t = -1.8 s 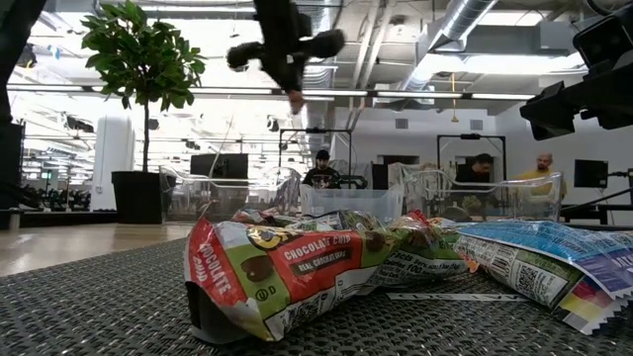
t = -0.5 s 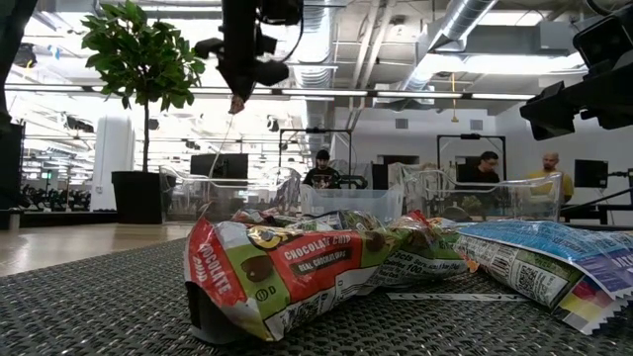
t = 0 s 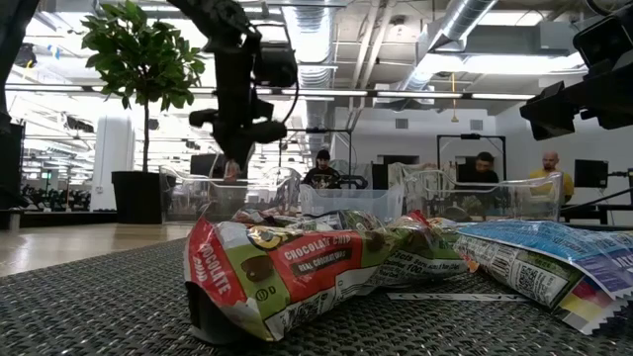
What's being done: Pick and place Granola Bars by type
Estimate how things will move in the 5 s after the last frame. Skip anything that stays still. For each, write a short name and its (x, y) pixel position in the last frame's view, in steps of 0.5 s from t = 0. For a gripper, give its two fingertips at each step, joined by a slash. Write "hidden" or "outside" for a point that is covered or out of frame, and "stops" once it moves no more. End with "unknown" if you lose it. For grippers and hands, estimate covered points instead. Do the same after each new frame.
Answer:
red granola bar: (231, 170) (228, 179) (221, 202) (217, 217) stops
robot's left gripper: (237, 170)/(239, 171) (233, 177)/(236, 178) (230, 179)/(236, 181) (228, 178)/(238, 181) (257, 170)/(266, 171) (324, 114)/(327, 109) (336, 62)/(335, 42) (305, 16)/outside outside outside (321, 83)/(340, 22)

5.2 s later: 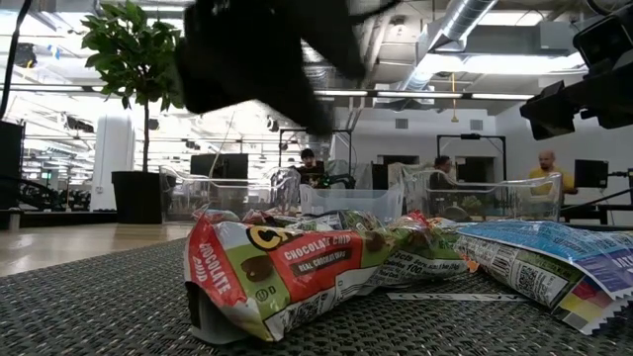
red chocolate chip granola bar: (309, 271) (309, 271) (307, 269) (289, 263) hidden hidden hidden hidden (324, 59) (266, 98) (254, 111)
robot's left gripper: (327, 129)/(353, 79) (349, 196)/(410, 131) (351, 277)/(421, 262) (317, 284)/(351, 289) (363, 273)/(367, 273) (454, 16)/(459, 10) outside outside (344, 59)/(346, 59) (275, 102)/(276, 102) (250, 108)/(251, 109)

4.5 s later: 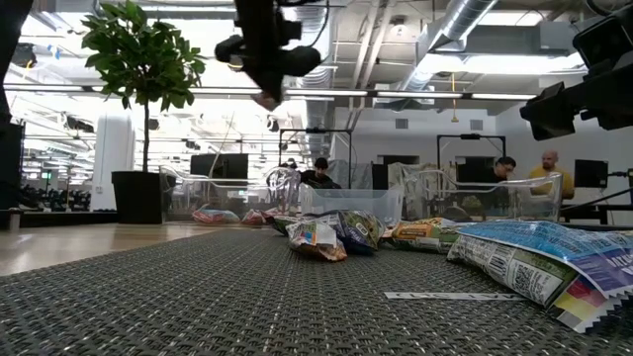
red chocolate chip granola bar: (266, 98) (254, 111) (243, 125) (240, 147) (234, 174) (234, 184) (236, 195) (237, 213) stops
robot's left gripper: (275, 102)/(276, 102) (250, 108)/(251, 109) (246, 127)/(248, 128) (244, 157)/(245, 157) (238, 184)/(239, 184) (236, 193)/(238, 194) (236, 193)/(244, 196) (241, 168)/(252, 171) (282, 124)/(289, 123) (329, 85)/(327, 79) (330, 84)/(329, 78)

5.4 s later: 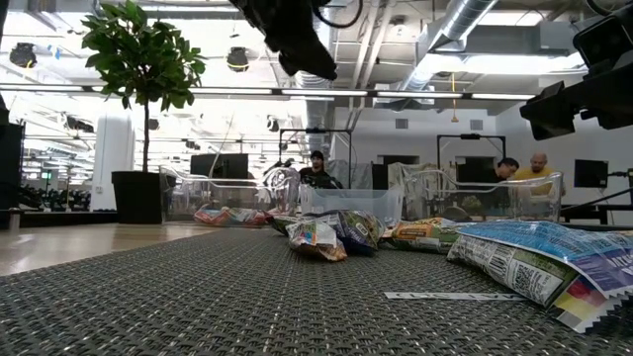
purple and green granola bar: (312, 224) (312, 224) (312, 224) (312, 224) (312, 224) (312, 224) (315, 221) (334, 162) (340, 111) (328, 107) (327, 108)
robot's left gripper: (337, 77)/(335, 70) (311, 140)/(307, 138) (315, 179)/(311, 182) (328, 183)/(323, 187) (332, 215)/(326, 221) (331, 219)/(327, 223) (329, 218)/(329, 218) (354, 140)/(354, 140) (348, 95)/(348, 95) (331, 105)/(331, 105) (328, 106)/(328, 106)

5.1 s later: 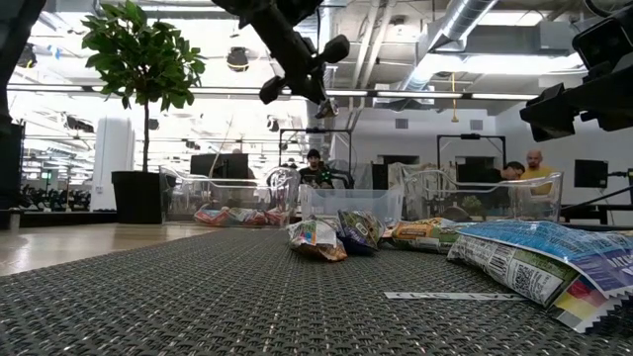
purple and green granola bar: (326, 108) (325, 142) (323, 176) (330, 205) (339, 224) stops
robot's left gripper: (328, 107)/(328, 107) (332, 160)/(332, 160) (322, 180)/(323, 180) (317, 182)/(325, 180) (327, 176)/(335, 173) (369, 131)/(376, 126) (426, 52)/(430, 41) outside (412, 9)/outside (343, 65)/(353, 54) (319, 87)/(332, 79)

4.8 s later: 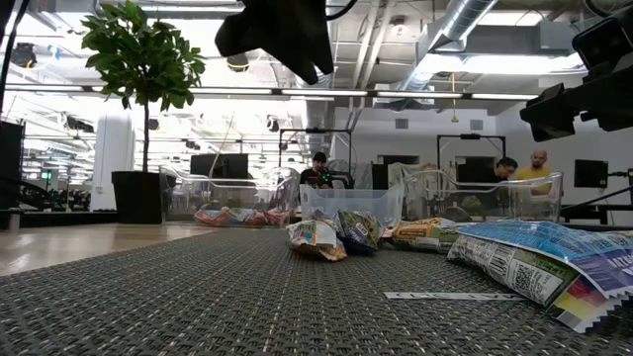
purple and green granola bar: (357, 231) (357, 231) (357, 231) (357, 231) (357, 231) (359, 232) (357, 231) (387, 199) (428, 134) (447, 40) (430, 49)
robot's left gripper: (318, 82)/(329, 74) (310, 112)/(325, 106) (352, 191)/(386, 177) (336, 209)/(378, 196) (339, 221)/(376, 211) (345, 248)/(383, 240) (358, 247)/(368, 245) (376, 231)/(383, 230) (434, 143)/(440, 141) (452, 33)/(457, 29) (433, 52)/(437, 50)

